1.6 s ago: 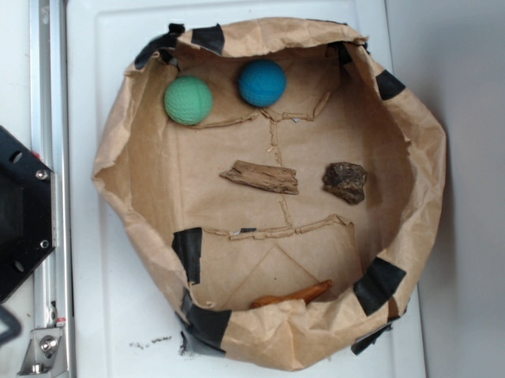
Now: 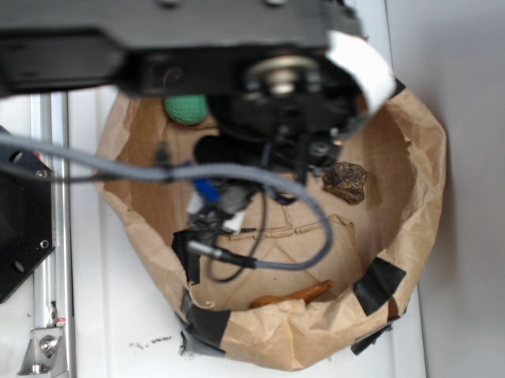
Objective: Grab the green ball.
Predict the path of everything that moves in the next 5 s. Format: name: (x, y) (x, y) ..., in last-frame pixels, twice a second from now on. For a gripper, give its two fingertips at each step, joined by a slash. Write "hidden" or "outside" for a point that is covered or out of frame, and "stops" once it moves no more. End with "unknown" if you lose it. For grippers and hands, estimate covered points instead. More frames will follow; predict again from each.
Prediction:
robot's right gripper: (263, 141)/(224, 227) (275, 129)/(232, 206) (254, 110)/(211, 179) (242, 115)/(199, 179) (253, 125)/(208, 190) (291, 149)/(243, 213) (257, 145)/(208, 204) (242, 118)/(196, 179) (237, 93)/(198, 156) (233, 92)/(199, 154) (229, 101)/(196, 160)

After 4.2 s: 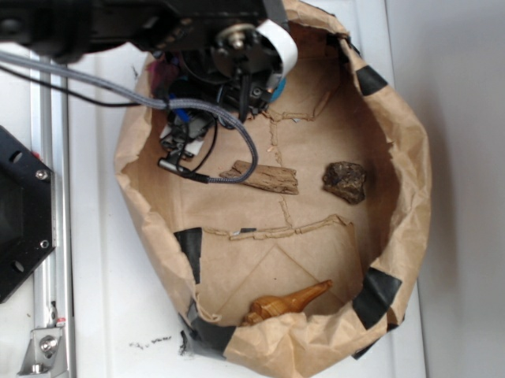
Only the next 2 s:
robot's right gripper: (234, 92)/(199, 155) (232, 90)/(198, 153) (224, 110)/(193, 167) (211, 124)/(187, 169) (208, 128)/(189, 165)

